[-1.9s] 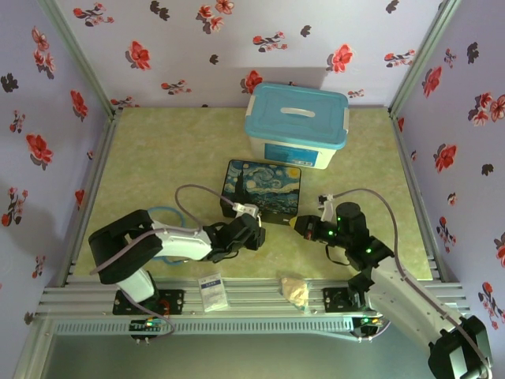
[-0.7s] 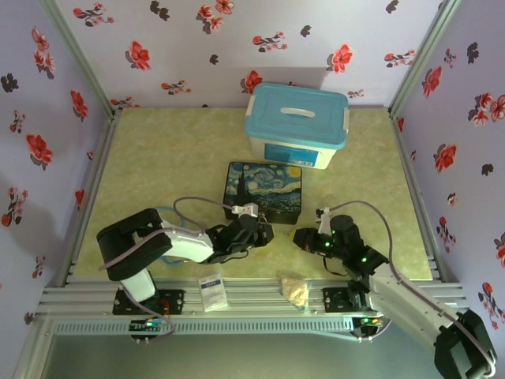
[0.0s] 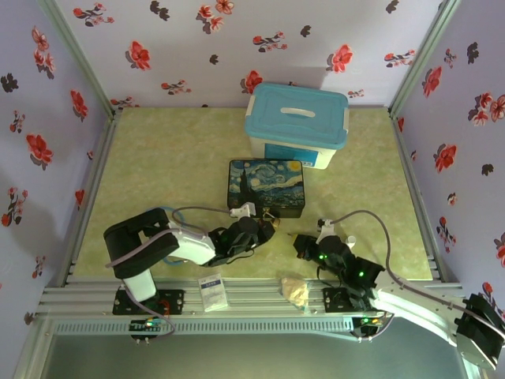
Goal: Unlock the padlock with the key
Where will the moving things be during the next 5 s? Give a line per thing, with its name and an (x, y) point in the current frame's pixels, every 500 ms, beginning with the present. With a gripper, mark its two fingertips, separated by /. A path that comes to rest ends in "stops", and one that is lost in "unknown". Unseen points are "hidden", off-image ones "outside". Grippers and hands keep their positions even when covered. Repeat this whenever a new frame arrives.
Starry Night tin box: (266, 188) (266, 188) (266, 188) (266, 188) (263, 190) (256, 192) (254, 193) (257, 191) (258, 192) stops
brass padlock: (272, 220) (272, 220) (272, 220) (272, 218) (270, 220) (265, 221) stops
small metal key: (290, 235) (294, 232) (294, 229) (294, 229) (295, 234) (288, 237) (278, 229) (283, 228) (283, 228) (284, 229) (280, 224)
robot's left gripper: (274, 227)/(274, 227) (268, 226)/(278, 223) (267, 225)/(277, 222) (272, 220)/(278, 219) (274, 220)/(276, 220) (264, 224)/(265, 224) (263, 224)/(264, 223) (266, 223)/(271, 220) (270, 222)/(271, 222) stops
robot's right gripper: (295, 237)/(295, 237) (299, 234)/(299, 234) (299, 230)/(299, 230) (299, 230)/(299, 230) (299, 234)/(299, 234) (289, 240)/(290, 240) (281, 228)/(281, 228) (288, 228)/(288, 228) (291, 231)/(291, 231) (288, 230)/(288, 230) (284, 229)/(284, 229)

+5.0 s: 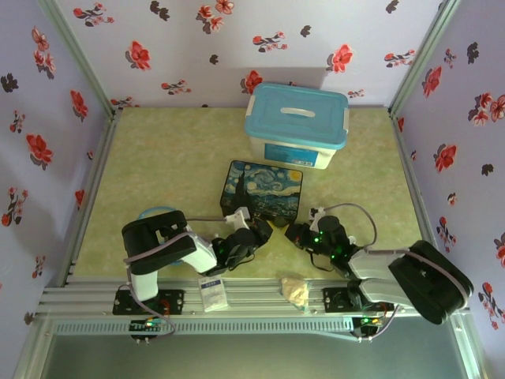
robot's right gripper: (284, 229)/(284, 229) (280, 227)/(280, 227) (279, 227)/(279, 227) (279, 227)/(279, 227) (278, 227)/(278, 228) (277, 228)/(277, 228) (275, 225)/(275, 225) stops

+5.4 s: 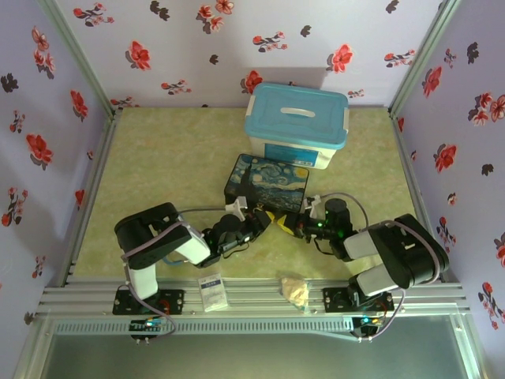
brass padlock: (267, 213) (270, 213) (274, 212) (277, 212) (275, 217) (273, 222) (271, 225) (267, 226) (262, 227) stops
small metal key: (276, 221) (279, 221) (282, 220) (285, 220) (284, 224) (283, 229) (281, 231) (277, 234) (272, 235) stops
robot's left gripper: (273, 218)/(274, 217) (276, 216)/(277, 215) (280, 212)/(281, 212) (284, 216)/(285, 215) (282, 217)/(283, 216) (279, 227)/(280, 226) (278, 230)/(279, 229) (272, 230)/(272, 229) (268, 231)/(269, 230) stops
robot's right gripper: (279, 222)/(279, 222) (282, 219)/(282, 219) (282, 216)/(282, 216) (287, 219)/(287, 220) (284, 218)/(286, 221) (288, 225)/(295, 229) (287, 232)/(293, 231) (282, 238)/(289, 232) (276, 244)/(283, 235) (272, 241)/(280, 230) (272, 238)/(277, 230)

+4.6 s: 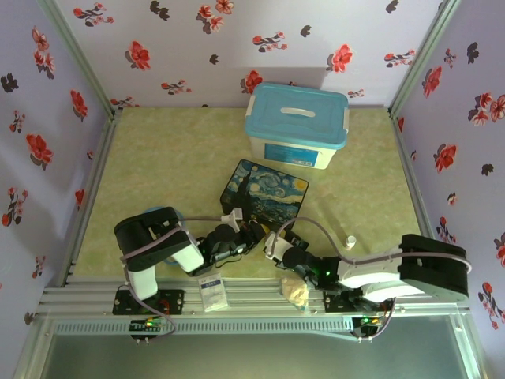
Starry Night tin box: (264, 197) (263, 197) (262, 197) (261, 197) (253, 195) (248, 194) stops
brass padlock: (260, 227) (259, 227) (257, 227) (256, 228) (252, 228) (248, 226) (246, 225) (245, 225) (244, 225) (246, 226) (249, 227)
small metal key: (271, 235) (268, 236) (266, 237) (264, 239) (260, 239) (256, 240) (250, 239) (248, 239) (245, 239) (248, 240) (252, 242)
robot's left gripper: (268, 231)/(268, 230) (267, 231)/(268, 230) (265, 230)/(266, 229) (265, 232)/(266, 232) (262, 233)/(263, 233) (256, 233)/(258, 232) (248, 236)/(253, 234) (242, 234)/(247, 233) (242, 236)/(250, 235) (242, 235)/(248, 235) (240, 238)/(248, 239)
robot's right gripper: (272, 242)/(280, 231) (269, 235)/(273, 229) (269, 233)/(269, 232) (267, 238)/(268, 237) (266, 236)/(276, 227) (269, 228)/(281, 221) (271, 225)/(281, 220) (271, 225)/(281, 221) (271, 224)/(282, 220) (272, 224)/(283, 220) (275, 224)/(286, 220)

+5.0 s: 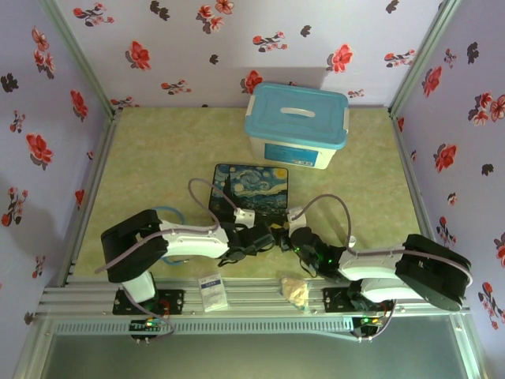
robot's left gripper: (240, 237)/(247, 238) (242, 240)/(249, 242) (245, 239)/(250, 240) (247, 239)/(256, 242) (228, 233)/(243, 235) (204, 204)/(226, 203) (195, 202)/(216, 200) (194, 192)/(215, 190) (200, 187)/(220, 187) (204, 183)/(223, 184) (216, 179)/(230, 178)
robot's right gripper: (275, 224)/(286, 220) (277, 223)/(288, 220) (276, 225)/(287, 221) (277, 223)/(288, 220) (274, 219)/(288, 216) (249, 232)/(263, 230) (247, 237)/(257, 238) (248, 237)/(256, 238) (250, 235)/(256, 237) (250, 231)/(255, 234) (249, 230)/(254, 233)

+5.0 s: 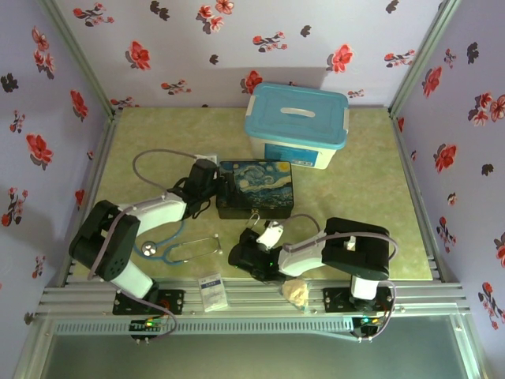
Starry Night tin box: (255, 189) (256, 186) (257, 183) (260, 181) (263, 180) (264, 178) (264, 178) (264, 178) (264, 178) (263, 176) (260, 181)
brass padlock: (251, 223) (253, 218) (256, 215) (259, 213) (262, 211) (264, 208) (263, 208) (263, 209) (261, 209) (259, 208) (254, 216)
small metal key: (245, 236) (245, 228) (247, 223) (250, 221) (253, 219) (255, 216) (253, 216) (253, 216) (253, 217) (252, 219) (247, 226)
robot's left gripper: (216, 179)/(230, 178) (216, 178)/(228, 177) (217, 177)/(228, 177) (216, 178)/(231, 178) (223, 176)/(234, 174) (224, 173)/(233, 171) (221, 172)/(232, 171) (217, 175)/(234, 173) stops
robot's right gripper: (249, 230)/(254, 233) (251, 222)/(256, 226) (253, 219)/(258, 223) (257, 213)/(261, 217) (256, 212)/(260, 215) (271, 207)/(273, 209) (281, 200)/(288, 206) (263, 213)/(276, 216) (258, 214)/(269, 215) (255, 210)/(258, 211) (250, 220)/(252, 221)

